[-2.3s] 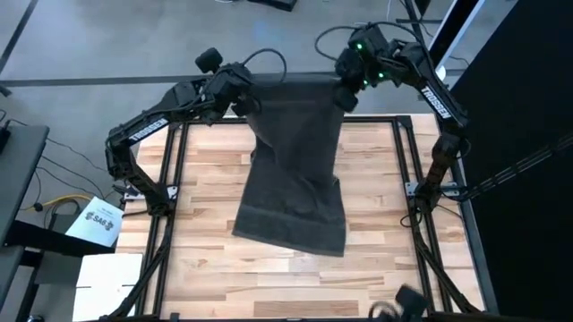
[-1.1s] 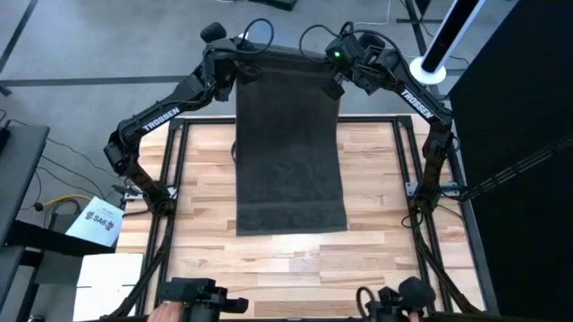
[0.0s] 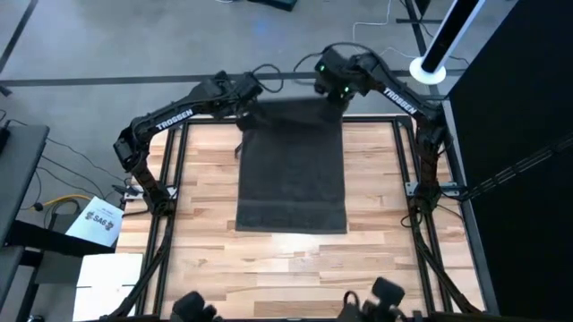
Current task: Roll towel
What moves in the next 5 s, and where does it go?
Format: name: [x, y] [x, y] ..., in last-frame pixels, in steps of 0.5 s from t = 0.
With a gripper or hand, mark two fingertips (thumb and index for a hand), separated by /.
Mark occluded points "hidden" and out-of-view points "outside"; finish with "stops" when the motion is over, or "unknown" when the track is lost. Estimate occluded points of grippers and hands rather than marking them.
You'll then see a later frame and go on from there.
dark grey towel: [292, 167] [292, 177] [292, 182] [292, 182] [291, 182] [290, 182] [290, 183] [291, 183] [292, 184] stops
robot's left gripper: [231, 98]/[231, 98] [232, 136]/[232, 136] [237, 168]/[237, 169] [242, 179]/[243, 179] [244, 190]/[244, 190] [243, 199]/[244, 204] [243, 200]/[244, 208] [234, 203]/[234, 210] [237, 204]/[237, 206] [239, 205]/[238, 214] [242, 210]/[242, 211]
robot's right gripper: [337, 99]/[337, 98] [337, 144]/[337, 144] [335, 177]/[335, 176] [338, 190]/[338, 189] [339, 201]/[338, 199] [340, 211]/[338, 207] [337, 227]/[332, 220] [337, 226]/[335, 223] [338, 226]/[337, 223] [344, 226]/[343, 222] [344, 224]/[343, 220]

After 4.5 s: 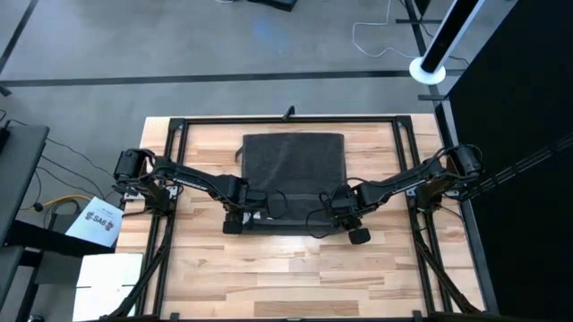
dark grey towel: [294, 184] [295, 184] [295, 184] [296, 184] [297, 185] [297, 185] [298, 186] [299, 188] [299, 190] [300, 193] [300, 195]
robot's left gripper: [239, 205]/[238, 214] [242, 210]/[242, 211] [242, 210]/[242, 210] [240, 203]/[240, 203] [244, 211]/[244, 212] [245, 213]/[243, 221] [244, 216]/[244, 217] [242, 209]/[242, 209] [245, 216]/[245, 216] [249, 218]/[249, 218] [254, 201]/[254, 201]
robot's right gripper: [344, 226]/[343, 222] [344, 224]/[343, 220] [347, 223]/[347, 221] [349, 217]/[349, 217] [352, 215]/[352, 215] [352, 216]/[352, 216] [351, 215]/[351, 215] [357, 213]/[357, 213] [361, 220]/[361, 220] [361, 222]/[361, 222] [361, 210]/[361, 210]

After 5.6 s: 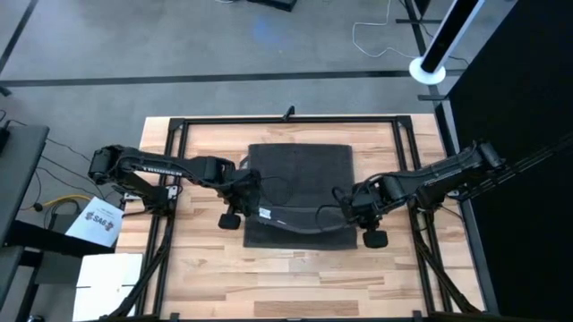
robot's left gripper: [248, 211]/[248, 211] [246, 213]/[246, 213] [245, 219]/[245, 219] [244, 223]/[244, 223] [242, 228]/[241, 232] [249, 217]/[247, 224] [256, 218]/[255, 224] [253, 211]/[254, 216] [250, 211]/[250, 217] [253, 238]/[251, 243] [246, 231]/[245, 234]
robot's right gripper: [360, 226]/[360, 226] [363, 229]/[363, 229] [360, 236]/[360, 236] [363, 243]/[361, 239] [363, 245]/[361, 238] [350, 248]/[347, 241] [364, 244]/[362, 237] [344, 244]/[342, 237] [349, 245]/[348, 240] [347, 243]/[346, 238] [350, 241]/[349, 236]

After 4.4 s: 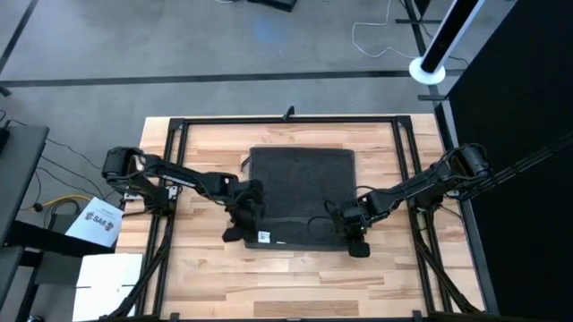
robot's left gripper: [256, 236]/[253, 241] [246, 237]/[245, 240] [256, 171]/[257, 175] [254, 142]/[257, 150] [248, 149]/[249, 158] [249, 148]/[250, 156] [255, 140]/[257, 148] [254, 144]/[256, 154] [253, 142]/[254, 145] [252, 143]/[252, 144] [256, 127]/[260, 136]
robot's right gripper: [347, 243]/[346, 239] [350, 241]/[350, 236] [343, 208]/[343, 204] [337, 168]/[339, 163] [330, 153]/[333, 144] [344, 152]/[344, 144] [344, 150]/[343, 143] [345, 155]/[345, 150] [345, 155]/[345, 154] [345, 151]/[345, 151] [343, 155]/[343, 155]

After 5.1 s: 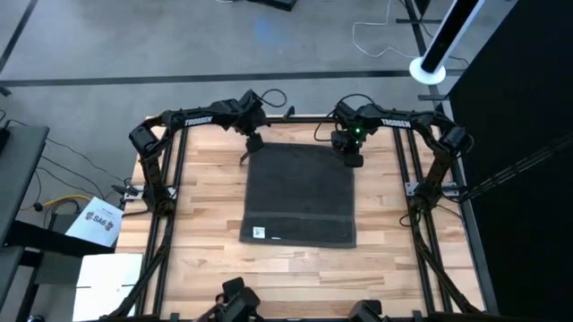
dark grey towel: [299, 195] [299, 196] [294, 186] [297, 187] [299, 189] [298, 191] [295, 188] [295, 165] [292, 176] [291, 184] [290, 188]
hand on the left: outside outside [215, 318]/[218, 306] [224, 316]/[228, 303] [235, 312]/[238, 297] [240, 301]/[243, 284] [233, 307]/[237, 292] outside outside outside outside
robot's left gripper: [256, 127]/[260, 137] [255, 142]/[257, 150] [258, 132]/[258, 132] [252, 139]/[252, 139] [267, 131]/[267, 133] [271, 128]/[272, 138] [266, 135]/[266, 135] [260, 112]/[260, 112] [250, 157]/[250, 157] [249, 177]/[249, 177] [248, 157]/[248, 157]
robot's right gripper: [343, 155]/[343, 155] [344, 157]/[344, 157] [345, 148]/[345, 148] [352, 153]/[352, 153] [349, 155]/[348, 155] [345, 166]/[345, 166] [348, 156]/[348, 156] [353, 129]/[353, 128] [347, 164]/[347, 163] [342, 185]/[342, 185] [342, 159]/[342, 159]

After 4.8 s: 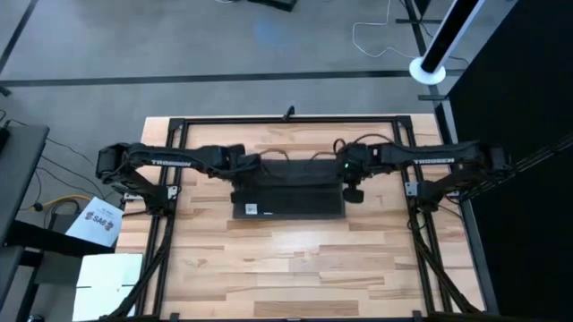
robot's left gripper: [245, 178]/[245, 178] [246, 131]/[246, 131] [243, 154]/[243, 154] [242, 193]/[242, 194] [243, 195]/[243, 195] [242, 198]/[244, 204] [245, 194]/[248, 201] [253, 189]/[256, 195] [251, 201]/[254, 206] [247, 167]/[251, 173] [243, 182]/[246, 189]
robot's right gripper: [340, 179]/[340, 179] [349, 134]/[349, 134] [348, 164]/[348, 164] [343, 195]/[343, 195] [342, 200]/[342, 200] [341, 202]/[340, 195] [347, 204]/[345, 192] [333, 192]/[334, 183] [332, 184]/[334, 176] [325, 172]/[325, 162] [327, 175]/[328, 167]

